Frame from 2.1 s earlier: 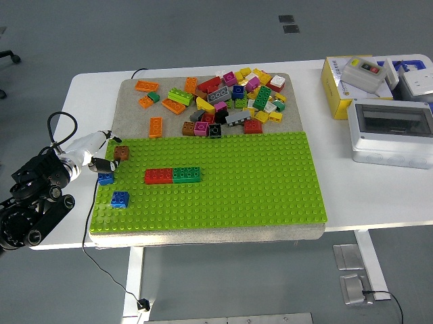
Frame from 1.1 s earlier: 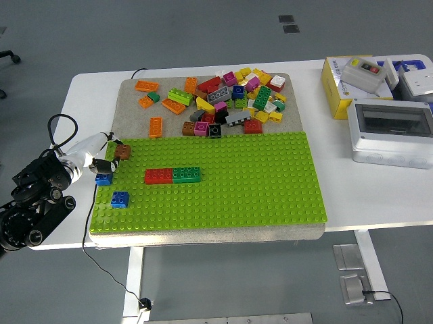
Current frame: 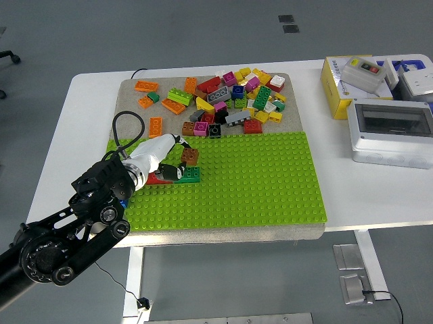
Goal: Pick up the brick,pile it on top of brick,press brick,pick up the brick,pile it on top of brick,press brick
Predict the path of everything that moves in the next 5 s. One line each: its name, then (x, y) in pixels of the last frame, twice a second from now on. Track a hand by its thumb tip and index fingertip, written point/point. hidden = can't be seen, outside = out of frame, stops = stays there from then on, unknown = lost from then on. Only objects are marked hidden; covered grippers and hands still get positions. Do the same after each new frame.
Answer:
brown square brick: (190, 157) (192, 155) (193, 163) (192, 168) stops
white robot hand: (185, 163)/(191, 148) (189, 162)/(192, 147) (190, 170)/(191, 156) (189, 175)/(189, 161) (189, 176)/(189, 161) (189, 175)/(190, 160) (191, 176)/(191, 161) (187, 176)/(187, 162) (188, 178)/(188, 163) (189, 177)/(191, 159) (191, 178)/(192, 156)

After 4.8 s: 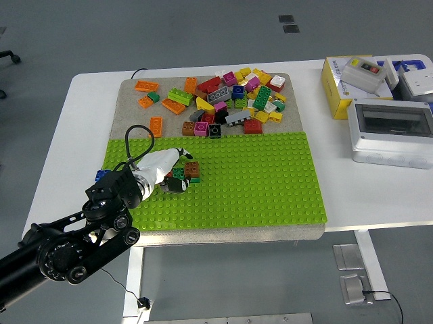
white robot hand: (189, 178)/(193, 159) (194, 179)/(191, 153) (198, 180)/(192, 157) (196, 183)/(191, 163) (196, 187)/(192, 167) (198, 188)/(194, 169) (198, 186)/(193, 168) (196, 175)/(190, 159) (197, 169)/(192, 153) (192, 153)/(187, 137) (154, 132)/(148, 111)

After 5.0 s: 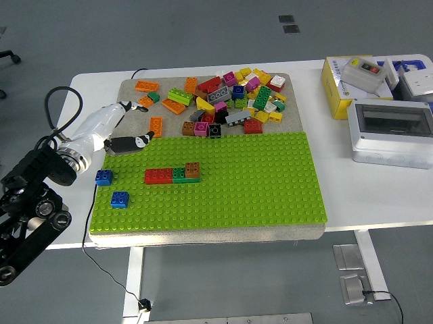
white robot hand: (154, 132)/(148, 111) (92, 123)/(86, 98) (85, 122)/(82, 105) (83, 141)/(83, 127) (89, 141)/(96, 132) (78, 139)/(85, 131) (70, 157)/(76, 150) (87, 171)/(85, 151) (110, 178)/(108, 159) (108, 182)/(108, 163) (108, 182)/(109, 163)

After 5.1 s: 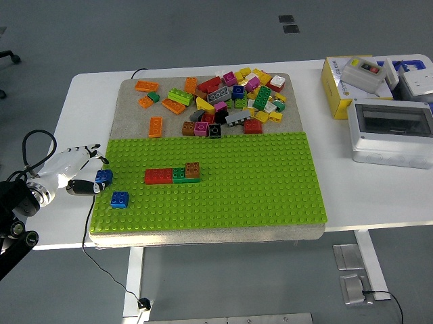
blue square brick: (104, 178) (104, 178) (104, 177) (100, 170) (106, 144) (166, 143) (173, 158) (170, 165) (170, 168) (172, 170) (175, 169)
magenta square brick: (252, 84) (252, 84) (252, 84) (252, 84) (252, 84) (252, 84) (252, 84) (252, 84) (252, 84) (250, 77) (105, 59)
white robot hand: (108, 182)/(109, 163) (108, 184)/(108, 166) (106, 183)/(108, 169) (102, 176)/(104, 162) (109, 151)/(110, 136) (168, 150)/(171, 134) (174, 165)/(177, 150) (171, 171)/(175, 157) (171, 174)/(175, 160) (174, 176)/(177, 162) (176, 176)/(179, 161)
human hand on the left: outside outside outside (13, 17)/(14, 26) (56, 18)/(55, 25) (34, 1)/(30, 3) outside outside (22, 12)/(14, 19) (61, 33)/(58, 40) (30, 24)/(26, 28)
human hand on the right: outside outside outside outside outside (157, 5)/(164, 9) outside (89, 32)/(95, 38) (190, 34)/(196, 38) (244, 80)/(256, 76) (103, 51)/(107, 65)

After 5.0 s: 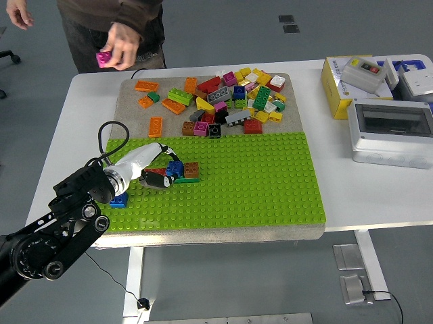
blue square brick: (119, 200) (119, 200) (120, 200) (123, 149) stops
magenta square brick: (105, 59) (96, 31) (131, 36) (129, 45) (122, 47) (103, 53) (105, 146) hidden hidden hidden hidden
blue square brick: (239, 93) (239, 93) (239, 93) (239, 93) (239, 93) (239, 93) (239, 93) (239, 93) (239, 93) (158, 51) (95, 122)
human hand on the left: (30, 24)/(26, 28) (95, 24)/(97, 43) (123, 193)/(122, 205) (124, 140)/(124, 155) (116, 119)/(119, 132) (99, 63)/(107, 76) (107, 140)/(98, 153) (112, 163)/(98, 178) (91, 100)/(85, 114) (112, 41)/(116, 62) (92, 113)/(89, 130)
human hand on the right: (103, 51)/(107, 65) (100, 26)/(97, 38) (127, 31)/(139, 42) (126, 38)/(137, 49) (120, 43)/(130, 53) (104, 55)/(111, 62) (137, 52)/(143, 60) (162, 35)/(168, 42) (216, 72)/(229, 78) (154, 41)/(163, 57) (132, 40)/(142, 56)

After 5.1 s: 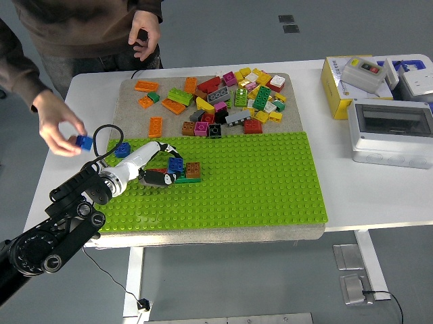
blue square brick: (175, 165) (181, 162) (184, 166) (180, 166) (173, 165) (177, 169) stops
blue square brick: (84, 142) (113, 205) stops
white robot hand: (179, 173)/(182, 159) (185, 170)/(187, 155) (188, 173)/(191, 159) (185, 173)/(187, 158) (177, 172)/(179, 157) (182, 176)/(183, 162) stops
human hand on the left: (85, 134)/(80, 149) (83, 164)/(79, 175) (32, 87)/(25, 92) (46, 36)/(42, 42) outside outside outside outside outside outside outside
human hand on the right: (131, 43)/(141, 58) (165, 38)/(170, 43) (177, 51)/(182, 55) (178, 48)/(182, 53) (129, 33)/(134, 39) (67, 53)/(72, 59) (18, 34)/(24, 39) outside outside outside outside

